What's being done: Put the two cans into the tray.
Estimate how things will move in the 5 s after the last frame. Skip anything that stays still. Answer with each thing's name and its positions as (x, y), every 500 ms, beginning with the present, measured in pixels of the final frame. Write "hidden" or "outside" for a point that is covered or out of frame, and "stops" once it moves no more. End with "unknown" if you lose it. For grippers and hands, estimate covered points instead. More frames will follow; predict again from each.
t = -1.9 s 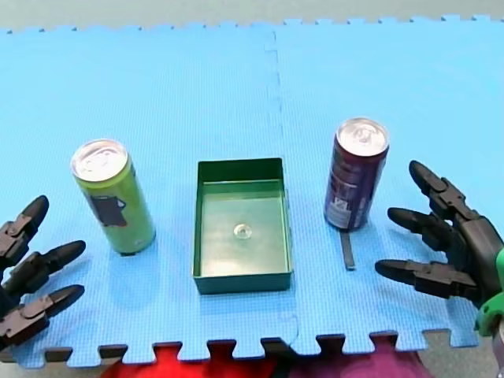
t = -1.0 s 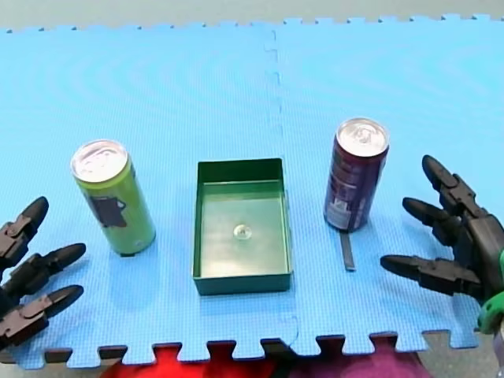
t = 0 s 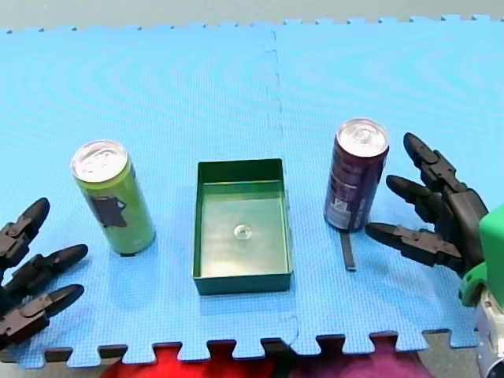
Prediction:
robot's right hand: (379, 203) (371, 203) (368, 197) (365, 194) (360, 189) (358, 188) (353, 203) (353, 208) (353, 206) (346, 195) (344, 196)

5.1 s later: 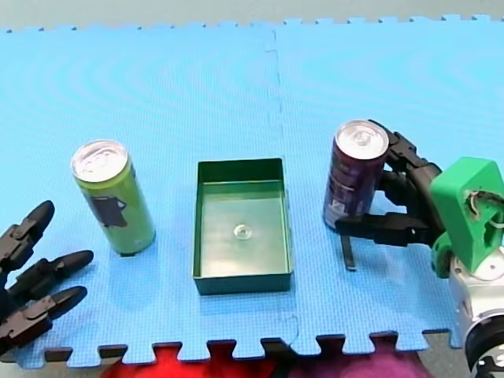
purple can: (354, 176) (354, 176) (353, 176) (352, 175) (350, 175) (350, 173) (353, 171) (359, 169) (356, 156) (346, 122) (343, 110)
robot's left hand: (77, 267) (78, 267) (78, 269) (79, 270) (79, 273) (79, 274) (78, 274) (76, 273) (77, 273) (82, 275) (88, 278)
robot's right hand: (344, 196) (340, 195) (336, 195) (333, 194) (328, 191) (325, 189) (324, 179) (331, 173) (330, 170) (316, 131) (312, 117)

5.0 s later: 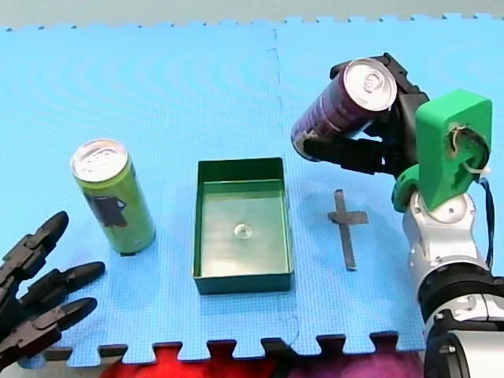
purple can: (343, 109) (325, 96) (292, 110) (268, 119) (259, 118) (266, 115) (281, 116) (285, 118) (265, 125) (253, 106) (253, 119)
robot's left hand: (88, 278) (90, 276) (90, 274) (90, 274) (90, 274) (91, 275) (92, 276) (93, 277) (97, 276) (100, 276) (104, 278)
robot's right hand: (311, 117) (290, 106) (260, 121) (241, 136) (233, 135) (241, 132) (256, 136) (270, 138) (245, 147) (232, 127) (232, 142)

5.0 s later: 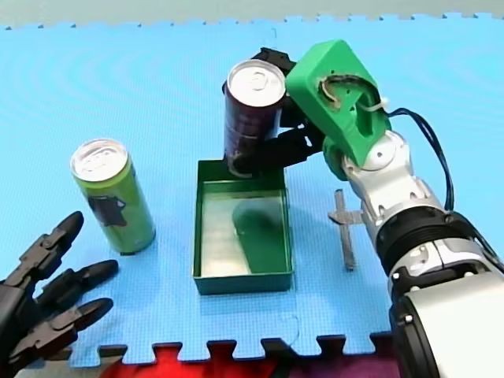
purple can: (253, 117) (256, 136) (258, 142) (260, 154) (259, 162) (257, 167) (254, 169) (252, 171) (254, 172) (256, 170) (257, 170)
robot's left hand: (104, 277) (105, 280) (104, 282) (104, 284) (103, 286) (103, 287) (103, 290) (103, 293) (103, 295) stops
robot's right hand: (232, 140) (237, 158) (240, 164) (242, 176) (242, 181) (239, 187) (236, 188) (233, 189) (236, 190) (240, 187) (241, 187)

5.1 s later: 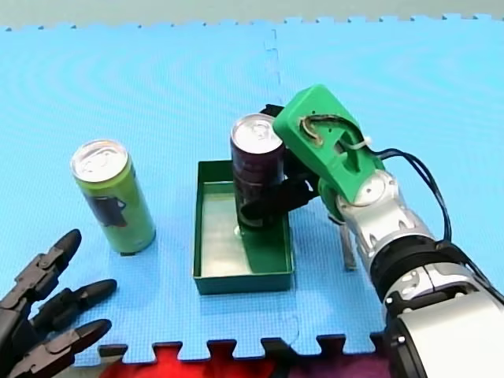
purple can: (257, 170) (259, 175) (257, 176) (257, 176) (256, 174) (254, 172) (250, 172) (248, 174) (248, 176) (253, 176) (256, 175)
robot's left hand: (103, 299) (103, 300) (102, 300) (101, 296) (100, 297) (100, 297) (99, 297) (98, 296) (95, 296) (89, 295) (89, 294)
robot's right hand: (241, 188) (242, 193) (241, 193) (241, 193) (241, 193) (242, 187) (242, 189) (245, 191) (253, 192) (260, 190) (264, 188)

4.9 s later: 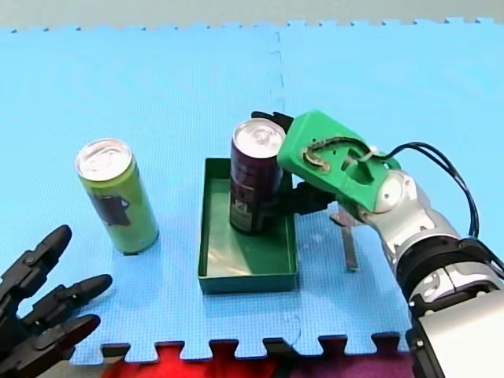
purple can: (256, 176) (257, 174) (252, 173) (243, 172) stops
robot's left hand: (89, 294) (89, 292) (90, 290) (93, 290) (94, 292) (93, 293) (91, 295) (82, 291) (75, 291) (63, 285) (50, 250)
robot's right hand: (264, 188) (265, 185) (261, 182) (245, 164) (239, 163) (248, 167) (273, 169) (298, 165) (321, 174) (339, 172) (330, 189)

